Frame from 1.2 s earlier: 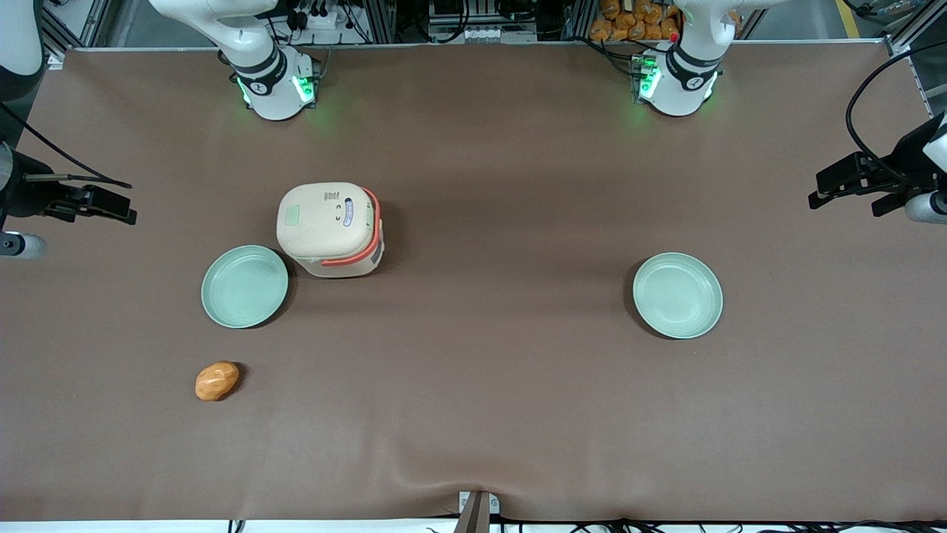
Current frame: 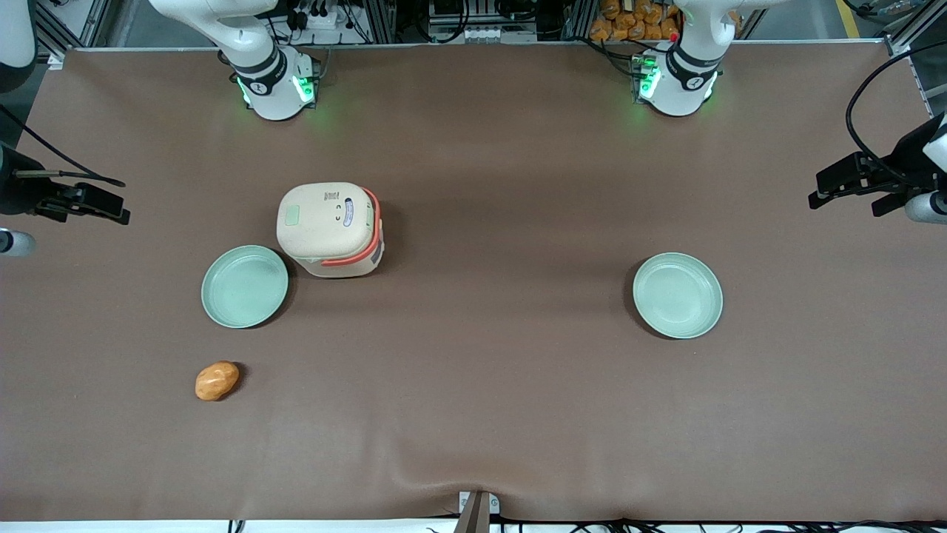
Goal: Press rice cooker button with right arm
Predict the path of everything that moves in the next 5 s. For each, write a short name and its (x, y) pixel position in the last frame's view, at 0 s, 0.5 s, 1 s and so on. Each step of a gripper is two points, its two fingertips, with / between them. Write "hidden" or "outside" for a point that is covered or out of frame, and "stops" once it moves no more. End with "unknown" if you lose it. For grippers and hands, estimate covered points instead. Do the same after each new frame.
gripper: (73, 217)/(129, 219) (78, 209)/(134, 209) (118, 205)/(171, 202) (212, 196)/(231, 192) (257, 200)/(257, 200) (277, 215)/(277, 215) (285, 215)/(286, 215) stops

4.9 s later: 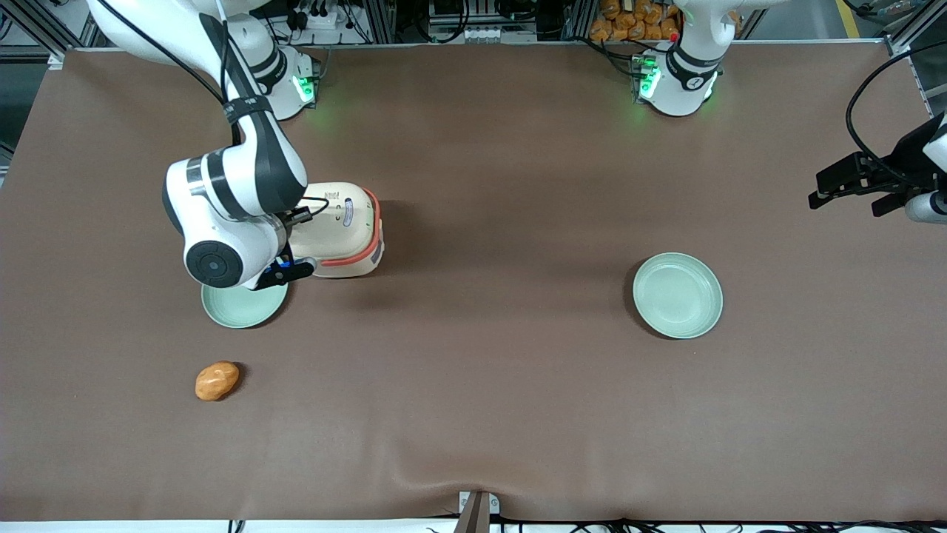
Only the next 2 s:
gripper: (292, 213)/(292, 213) (292, 213)/(292, 213) (274, 213)/(287, 209) (233, 211)/(280, 196) (166, 197)/(221, 184)

